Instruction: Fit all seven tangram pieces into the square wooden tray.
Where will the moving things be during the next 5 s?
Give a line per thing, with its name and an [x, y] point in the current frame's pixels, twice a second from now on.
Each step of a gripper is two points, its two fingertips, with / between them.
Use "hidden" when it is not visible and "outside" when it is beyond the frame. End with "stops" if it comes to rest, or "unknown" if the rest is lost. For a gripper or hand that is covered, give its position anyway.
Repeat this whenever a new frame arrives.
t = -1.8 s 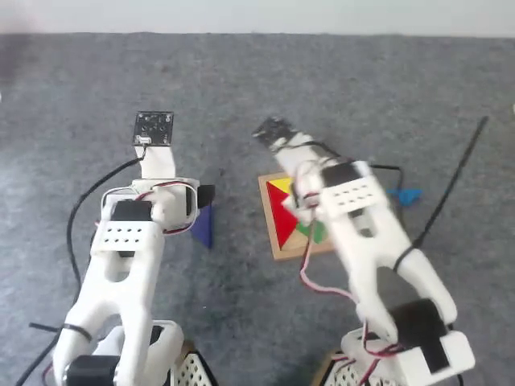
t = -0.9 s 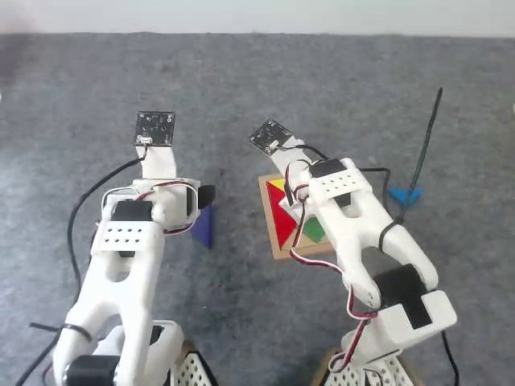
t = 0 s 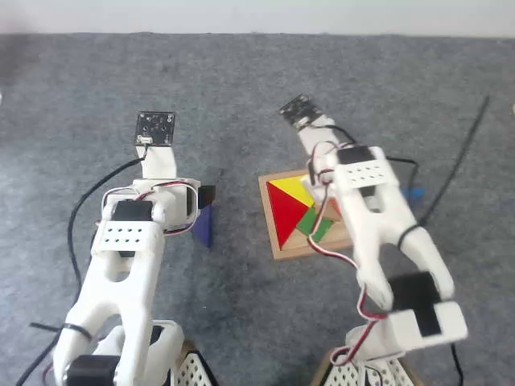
right gripper: [331, 192]/[337, 187] [345, 210]/[351, 205] [346, 215]/[353, 210] [345, 216]/[351, 211] [335, 217]/[342, 212] [321, 219]/[328, 214] [318, 222]/[324, 217] [326, 216]/[332, 211] [327, 207]/[334, 203] [356, 203]/[363, 198] [393, 214]/[398, 208]

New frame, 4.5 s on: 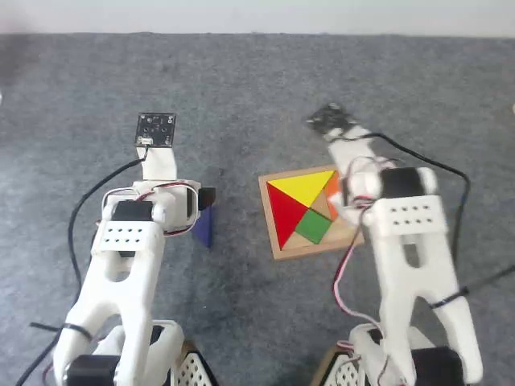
purple triangle piece: [201, 224] [201, 224] [201, 224] [201, 224] [201, 224] [201, 224] [201, 224] [201, 224] [202, 225] [204, 226] [225, 216]
left gripper: [171, 199]/[215, 193] [171, 199]/[215, 193] [171, 200]/[215, 193] [171, 201]/[215, 195] [169, 206]/[213, 203] [167, 215]/[211, 215] [172, 220]/[213, 221] [181, 223]/[218, 226] [187, 223]/[218, 228] [192, 227]/[217, 232] [213, 215]/[239, 221]
right gripper: [356, 203]/[363, 198] [393, 214]/[398, 208] [391, 212]/[396, 206] [373, 213]/[379, 207] [381, 210]/[388, 205] [408, 205]/[415, 200] [414, 211]/[421, 206] [414, 219]/[422, 216] [407, 240]/[415, 237] [402, 248]/[410, 245] [402, 250]/[410, 246]

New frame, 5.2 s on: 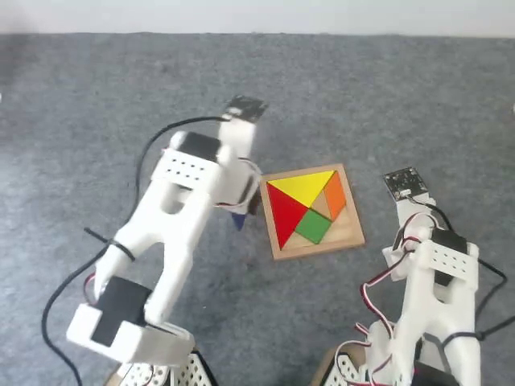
purple triangle piece: [238, 207] [296, 222] [318, 222] [323, 213] [329, 216] [329, 216] [329, 216] [329, 216] [331, 217] [337, 208] [338, 205]
left gripper: [227, 207]/[253, 213] [289, 217]/[311, 233] [311, 213]/[334, 229] [313, 208]/[338, 216] [314, 207]/[350, 216] [219, 141]/[263, 143] [212, 160]/[257, 156] [206, 180]/[250, 168] [204, 184]/[249, 170] [207, 184]/[251, 172] [209, 185]/[254, 173]
right gripper: [403, 251]/[411, 248] [457, 266]/[466, 266] [468, 269]/[476, 269] [468, 268]/[476, 269] [466, 267]/[474, 268] [435, 220]/[443, 220] [384, 221]/[392, 220] [333, 222]/[342, 220] [325, 221]/[336, 220] [343, 211]/[352, 211] [354, 191]/[363, 191]

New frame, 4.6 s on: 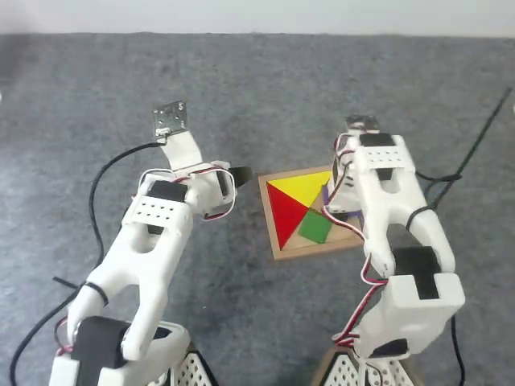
purple triangle piece: [338, 205] [338, 205] [338, 205] [334, 214] [333, 219] [333, 219] hidden hidden hidden [317, 193] hidden
left gripper: [208, 184]/[252, 172] [210, 186]/[255, 173] [210, 186]/[255, 174] [210, 186]/[255, 174] [210, 186]/[255, 174] [211, 186]/[257, 174] [214, 186]/[259, 175] [217, 187]/[262, 177] [219, 187]/[264, 178] stops
right gripper: [347, 209]/[356, 209] [356, 186]/[365, 186] [332, 185]/[341, 186] [314, 199]/[322, 199] [311, 199]/[319, 200] [323, 207]/[342, 207] [324, 206]/[345, 208] [325, 204]/[348, 210] [323, 199]/[347, 208] [308, 187]/[332, 194] [297, 190]/[320, 194]

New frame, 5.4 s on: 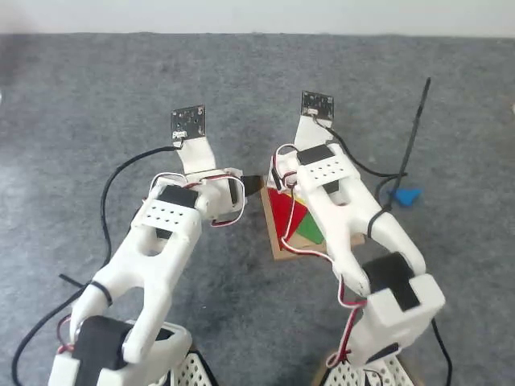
right gripper: [297, 192]/[320, 196] [301, 197]/[325, 201] [306, 202]/[329, 205] [312, 210]/[335, 210] [312, 219]/[340, 217] [325, 211]/[346, 209] [335, 217]/[347, 215] [342, 224]/[351, 222] [341, 225]/[350, 223] [332, 227]/[341, 225] [337, 220]/[347, 217]

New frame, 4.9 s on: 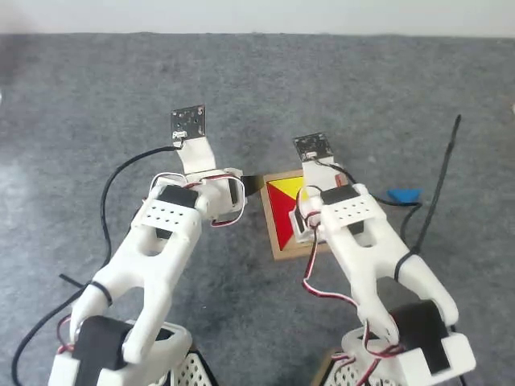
small blue triangle piece: [405, 196] hidden hidden hidden hidden [402, 195] [394, 196] hidden hidden hidden hidden
right gripper: [319, 232]/[328, 229] [390, 188]/[407, 182] [398, 206]/[414, 186] [405, 211]/[408, 182] [408, 207]/[406, 181] [408, 206]/[404, 182] [403, 208]/[403, 184] [392, 212]/[400, 189] [379, 214]/[397, 194] [379, 211]/[399, 193] [379, 207]/[399, 192]

